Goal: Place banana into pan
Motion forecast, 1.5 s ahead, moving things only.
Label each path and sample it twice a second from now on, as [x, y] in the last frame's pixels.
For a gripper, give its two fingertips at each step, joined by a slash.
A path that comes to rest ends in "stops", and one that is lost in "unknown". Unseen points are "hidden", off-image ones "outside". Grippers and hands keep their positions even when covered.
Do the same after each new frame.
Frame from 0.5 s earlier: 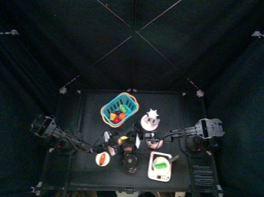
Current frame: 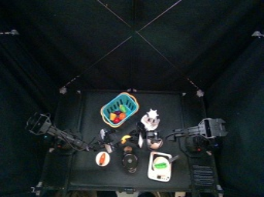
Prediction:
yellow toy banana: [125, 139] [139, 146] [157, 162] [162, 168]
left gripper: [118, 143]/[115, 131] [114, 140]/[110, 129] [112, 139]/[108, 127] [111, 137]/[107, 126]
right gripper: [128, 135]/[127, 139] [141, 143]/[141, 146] [157, 160]/[160, 162] [160, 164]/[163, 166]

